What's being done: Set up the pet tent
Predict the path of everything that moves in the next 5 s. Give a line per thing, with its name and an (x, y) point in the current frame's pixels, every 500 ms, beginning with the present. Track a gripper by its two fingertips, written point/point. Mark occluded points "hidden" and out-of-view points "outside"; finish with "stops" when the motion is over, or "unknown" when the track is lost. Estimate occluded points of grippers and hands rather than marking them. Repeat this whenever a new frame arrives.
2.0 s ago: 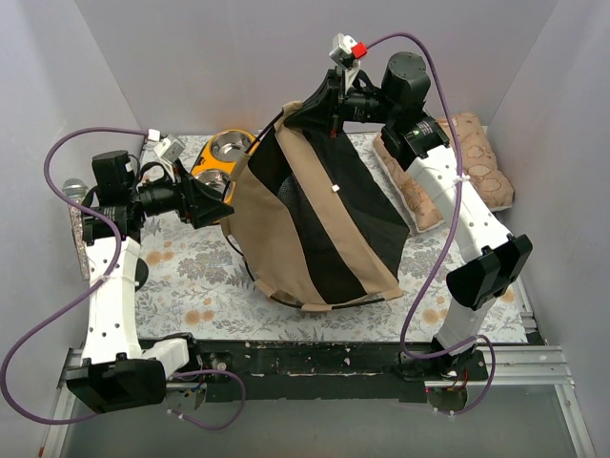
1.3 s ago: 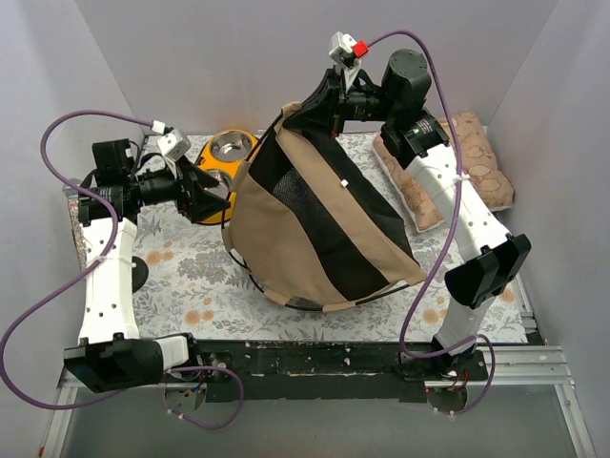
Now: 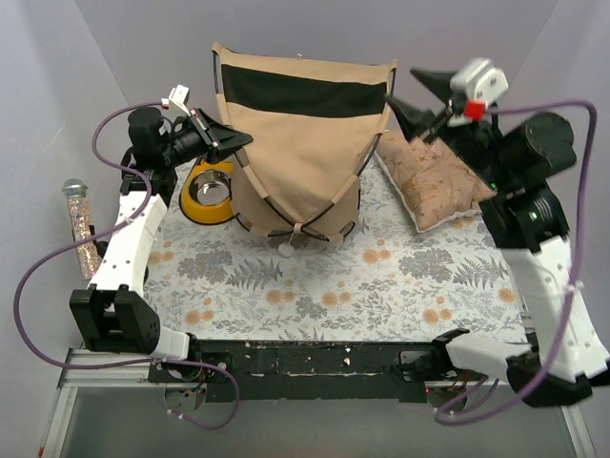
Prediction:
tan fabric pet tent: (300, 143) (298, 133) (295, 131) (291, 131) (292, 140) (290, 142) (289, 141) (281, 135) (308, 186) (307, 202) (308, 199)
robot's left gripper: (252, 137)/(252, 136) (253, 127)/(254, 125) (251, 125)/(251, 123) (245, 131)/(247, 116) (225, 118)/(225, 117) (222, 126)/(222, 124) (221, 126)/(221, 124) (213, 119)/(215, 100) (236, 137)/(247, 118) (222, 158)/(236, 143) (225, 151)/(240, 138)
robot's right gripper: (383, 93)/(406, 70) (332, 223)/(337, 205) (308, 233)/(310, 220) (309, 206)/(309, 206) (323, 199)/(329, 186) (332, 240)/(339, 216) (317, 227)/(318, 226) (319, 195)/(319, 195) (344, 159)/(344, 159) (323, 165)/(332, 157) (332, 153)/(332, 153)

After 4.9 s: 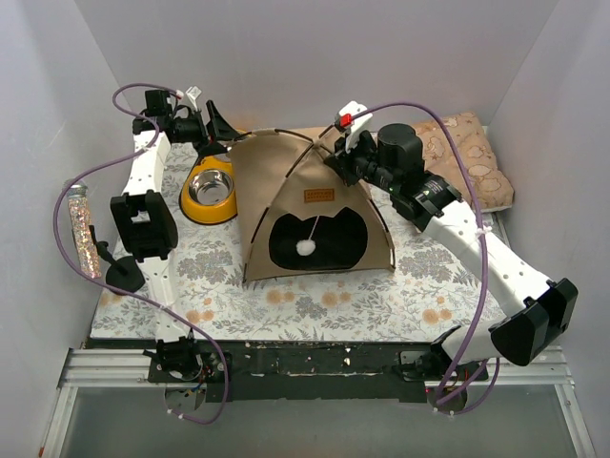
tan fabric pet tent: (307, 201) (316, 181) (316, 183) (299, 175) (288, 166) (298, 163) (317, 169) (297, 170) (296, 170) (296, 170) (304, 173)
yellow double pet bowl: (219, 177) (219, 177) (219, 177) (219, 177) (219, 177) (219, 177) (206, 192) (198, 198) stops
robot's left gripper: (226, 150)/(241, 137) (216, 163)/(228, 152) (214, 162)/(229, 153) (209, 162)/(226, 156) (194, 164)/(215, 158) (185, 178)/(213, 179) (150, 213)/(180, 215) (150, 191)/(181, 185) (166, 135)/(193, 131) (240, 140)/(262, 151) (255, 157)/(275, 170)
robot's right gripper: (328, 157)/(328, 157) (364, 131)/(364, 131) (339, 134)/(339, 134) (299, 121)/(299, 121) (278, 121)/(278, 121) (313, 112)/(313, 112) (325, 119)/(325, 119) (293, 117)/(293, 116) (335, 129)/(356, 107) (409, 181)/(428, 168) (416, 189)/(416, 189)

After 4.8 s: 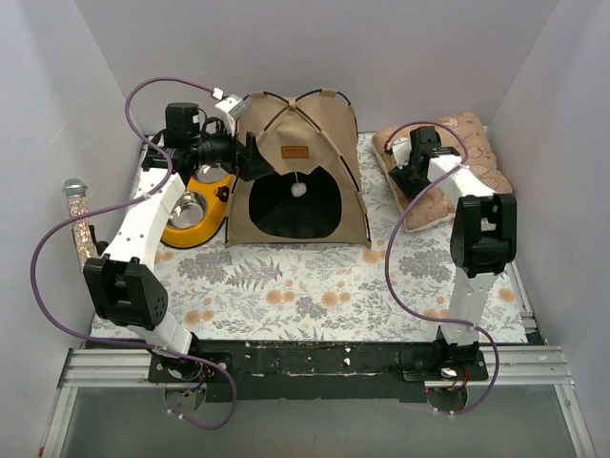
tan fabric pet tent: (296, 170) (320, 178) (332, 182) (302, 174) (299, 179) (307, 174) (324, 162) stops
tan and white plush cushion: (442, 169) (440, 172) (428, 172) (386, 173) (394, 182) (409, 186) (399, 212) (391, 237) (381, 243) (356, 243) (336, 244)
robot's left gripper: (254, 156)/(274, 168) (289, 150)/(304, 172) (303, 125)/(324, 143) (254, 91)/(280, 103) (283, 151)/(293, 193) (344, 177)/(354, 198) (292, 139)/(308, 174) (315, 166)/(311, 219) (372, 213)/(359, 256) (314, 225)/(315, 226) (290, 242)/(291, 242)
robot's right gripper: (410, 199)/(422, 191) (431, 150)/(431, 150) (426, 146)/(426, 146) (408, 148)/(408, 148) (419, 190)/(419, 190) (436, 169)/(436, 169) (425, 186)/(425, 186) (399, 211)/(399, 211) (372, 229)/(372, 229) (388, 158)/(407, 136) (404, 232)/(421, 229)

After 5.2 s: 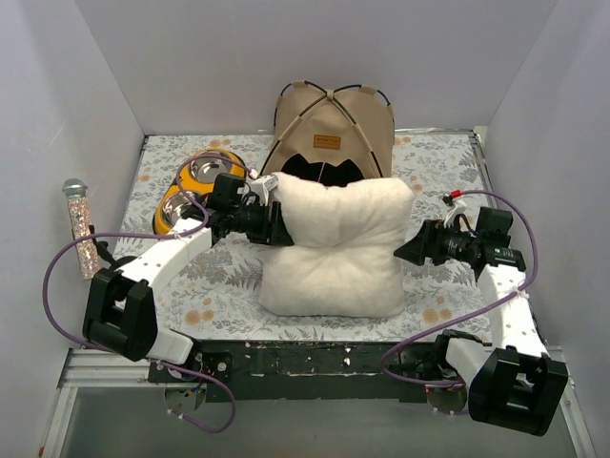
tan fabric pet tent: (327, 159) (327, 159) (327, 159) (326, 158) (322, 156) (317, 154) (308, 155) stops
tan and white plush cushion: (336, 246) (333, 252) (326, 244) (329, 240) (333, 227) (328, 218) (327, 219) (320, 224) (318, 214) (319, 204) (321, 204)
robot's left gripper: (284, 241)/(294, 242) (274, 254)/(288, 254) (309, 230)/(310, 230) (299, 244)/(301, 244) (319, 206)/(323, 208) (288, 195)/(307, 196) (268, 196)/(291, 204) (250, 255)/(266, 279) (271, 261)/(272, 263) (277, 223)/(278, 224) (277, 226)/(278, 227)
robot's right gripper: (395, 251)/(410, 248) (392, 261)/(399, 259) (355, 249)/(355, 249) (316, 229)/(317, 228) (343, 213)/(348, 211) (329, 216)/(343, 202) (361, 232)/(375, 213) (385, 283)/(393, 261) (371, 262)/(371, 262) (365, 234)/(377, 214) (375, 243)/(376, 241)

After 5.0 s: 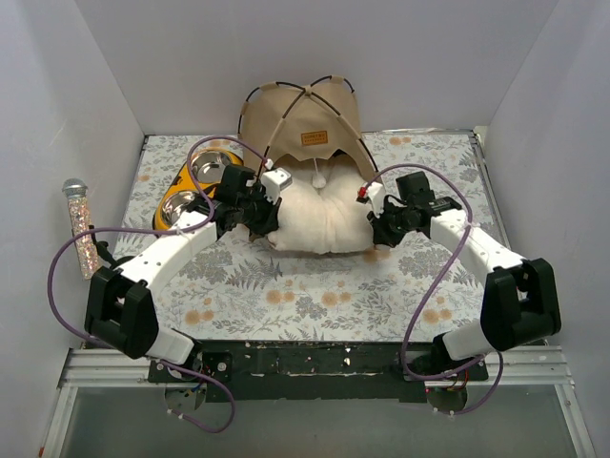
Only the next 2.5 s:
tan and white plush cushion: (321, 204) (309, 190) stops
robot's left gripper: (278, 226)/(279, 226) (282, 182)/(283, 183) (272, 186)/(290, 205) (265, 172)/(286, 197) (180, 117)/(207, 116) unknown
robot's right gripper: (373, 240)/(373, 240) (337, 179)/(337, 179) (338, 195)/(347, 179) (328, 213)/(336, 189) (394, 140)/(419, 124) unknown

